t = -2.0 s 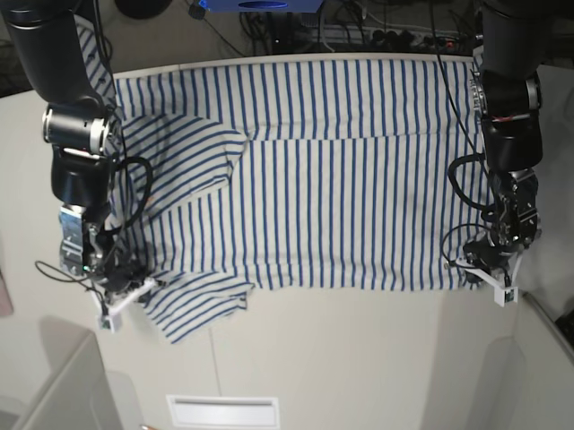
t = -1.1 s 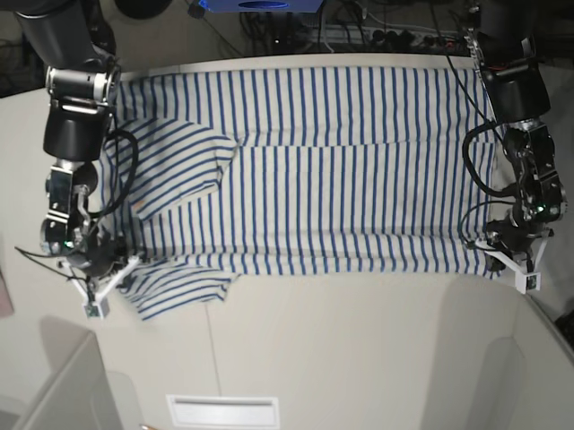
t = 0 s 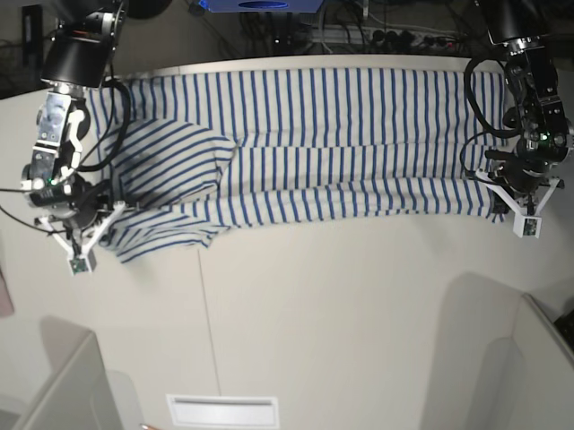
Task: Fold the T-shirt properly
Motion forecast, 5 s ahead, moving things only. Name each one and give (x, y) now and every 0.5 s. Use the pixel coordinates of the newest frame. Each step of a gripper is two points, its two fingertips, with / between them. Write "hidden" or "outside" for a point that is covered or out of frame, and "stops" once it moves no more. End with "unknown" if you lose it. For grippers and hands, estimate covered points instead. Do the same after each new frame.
blue and white striped T-shirt: (296, 150) (296, 143) (296, 138) (296, 136) (296, 135) (296, 139) (294, 159) (287, 183) stops
robot's left gripper: (496, 211)/(494, 211) (505, 194)/(503, 193) (505, 179)/(503, 179) (509, 169)/(508, 169) (496, 164)/(495, 163) (517, 165)/(474, 152) (475, 146)/(475, 146) (453, 192)/(452, 192) (484, 211)/(484, 211) (528, 181)/(497, 186) (500, 182)/(464, 191)
robot's right gripper: (104, 244)/(103, 244) (93, 216)/(92, 216) (89, 192)/(88, 192) (107, 162)/(106, 162) (109, 153)/(108, 153) (107, 159)/(88, 159) (128, 163)/(128, 163) (114, 207)/(114, 207) (122, 229)/(122, 229) (154, 182)/(154, 182) (166, 164)/(166, 164)

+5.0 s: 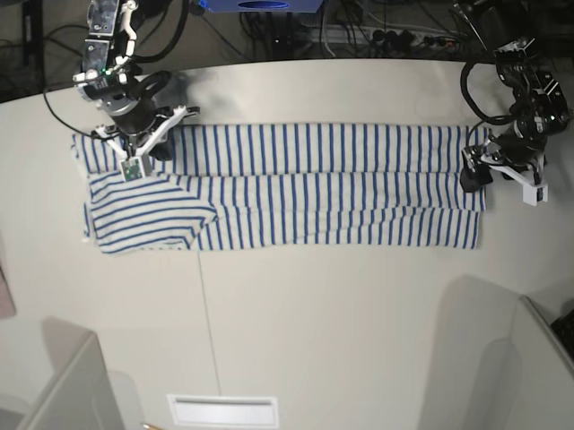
blue and white striped T-shirt: (284, 186) (284, 186) (286, 185) (276, 184) (266, 184) (258, 183) stops
robot's left gripper: (500, 182)/(464, 191) (472, 196)/(447, 201) (468, 200)/(465, 201) (466, 208)/(462, 208) (368, 197)/(363, 196) (336, 206)/(331, 205) (320, 206)/(316, 206) (315, 207)/(311, 206) (315, 206)/(311, 205) (319, 197)/(308, 195) (310, 209)/(278, 205)
robot's right gripper: (166, 164)/(166, 164) (166, 165)/(166, 165) (163, 166)/(163, 166) (163, 169)/(162, 169) (162, 171)/(162, 171) (162, 171)/(162, 171) (162, 176)/(162, 176) stops

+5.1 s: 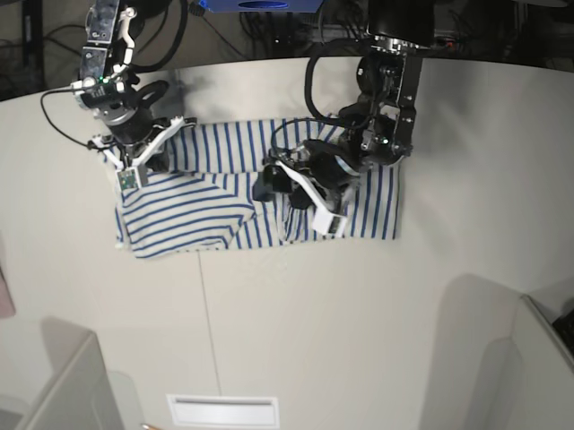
robot's left gripper: (293, 206)/(261, 199) (252, 233)/(219, 223) (346, 182)/(346, 182) (335, 164)/(335, 164) (270, 161)/(270, 161) (279, 189)/(279, 189) (345, 170)/(345, 170) (300, 160)/(300, 160) (228, 165)/(228, 165) (375, 213)/(375, 213) (513, 169)/(513, 169)
robot's right gripper: (162, 176)/(162, 176) (162, 176)/(162, 176) (160, 186)/(160, 186) (156, 181)/(156, 181) (138, 185)/(138, 185) (138, 184)/(138, 184) (140, 190)/(139, 190) (140, 188)/(139, 188) (140, 188)/(139, 188) (121, 226)/(117, 225) (99, 211)/(80, 206)

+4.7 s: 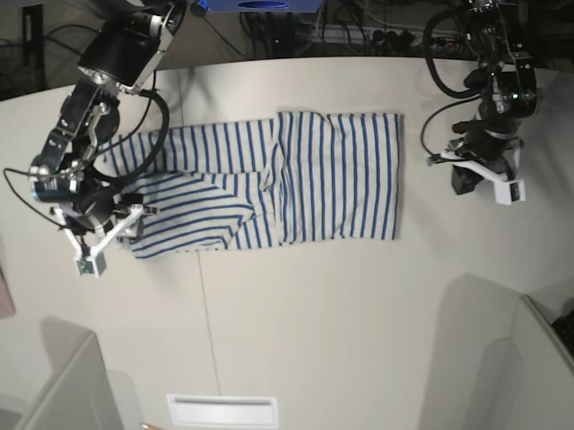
blue and white striped T-shirt: (254, 182) (254, 182) (254, 182) (254, 182) (254, 182) (254, 182) (254, 182) (254, 182) (260, 183) (272, 184) (283, 182)
robot's left gripper: (448, 194)/(448, 194) (527, 159)/(527, 159) (525, 158)/(525, 158) (525, 158)/(525, 158) (527, 152)/(527, 152) (527, 152)/(527, 152) (527, 152)/(527, 152) (529, 154)/(529, 154) (467, 166)/(467, 166) (419, 174)/(419, 174) (382, 171)/(382, 171)
robot's right gripper: (133, 242)/(109, 239) (107, 199)/(84, 193) (99, 211)/(77, 198) (127, 222)/(111, 208) (129, 211)/(113, 200) (161, 214)/(147, 204) (161, 206)/(148, 199) (155, 197)/(153, 196) (158, 218)/(155, 218) (214, 235)/(211, 235) (250, 233)/(247, 233)

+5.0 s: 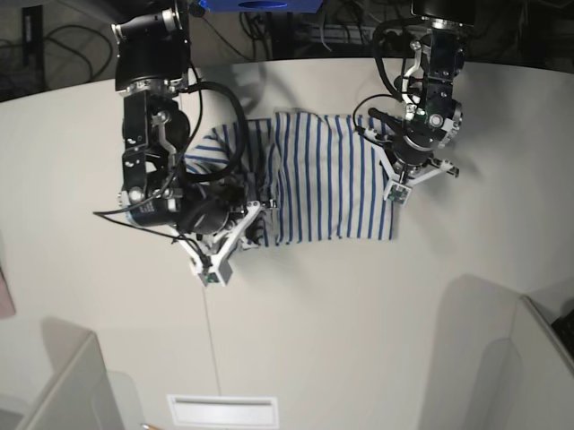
blue and white striped T-shirt: (283, 182) (279, 186) (284, 184) (287, 182) (287, 181) (293, 177) stops
robot's left gripper: (382, 171)/(382, 171) (342, 172)/(342, 171) (348, 158)/(348, 158) (428, 165)/(428, 165) (524, 155)/(523, 155) (527, 154)/(527, 154) (539, 151)/(539, 151) (544, 150)/(543, 150) stops
robot's right gripper: (250, 233)/(247, 233) (278, 234)/(275, 235) (303, 215)/(300, 216) (308, 210)/(305, 210) (363, 201)/(318, 203) (401, 173)/(356, 180) (336, 179)/(336, 179) (325, 143)/(325, 143) (340, 146)/(289, 153) (312, 162)/(272, 164) (296, 148)/(295, 148)

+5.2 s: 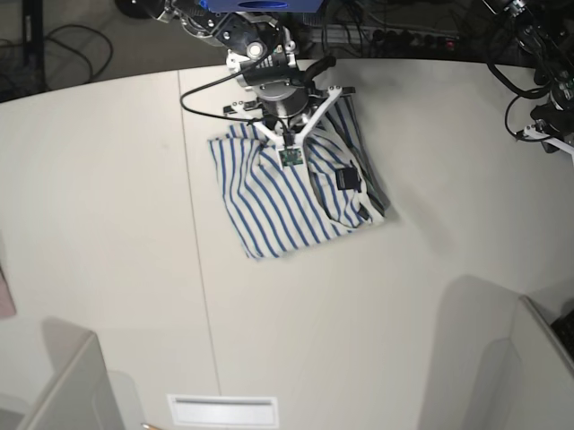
blue and white striped T-shirt: (294, 175) (295, 173) (296, 172) (296, 172) (296, 172) (296, 172) (296, 172) (297, 171) (298, 169) (288, 163) (273, 156)
robot's left gripper: (546, 150)/(545, 150) (544, 149)/(544, 149) (538, 151)/(538, 151) (485, 162)/(485, 162) (417, 165)/(417, 165) (431, 172)/(392, 172) (395, 158)/(359, 163) (369, 165)/(337, 174) (337, 159)/(331, 161) (325, 168)/(317, 164) (311, 192)/(308, 183)
robot's right gripper: (302, 137)/(301, 137) (329, 118)/(328, 118) (343, 128)/(321, 133) (263, 166)/(263, 166) (268, 145)/(268, 145) (233, 158)/(233, 158) (233, 155)/(233, 155) (229, 152)/(229, 152) (165, 159)/(165, 159) (123, 146)/(123, 145) (101, 136)/(100, 136)

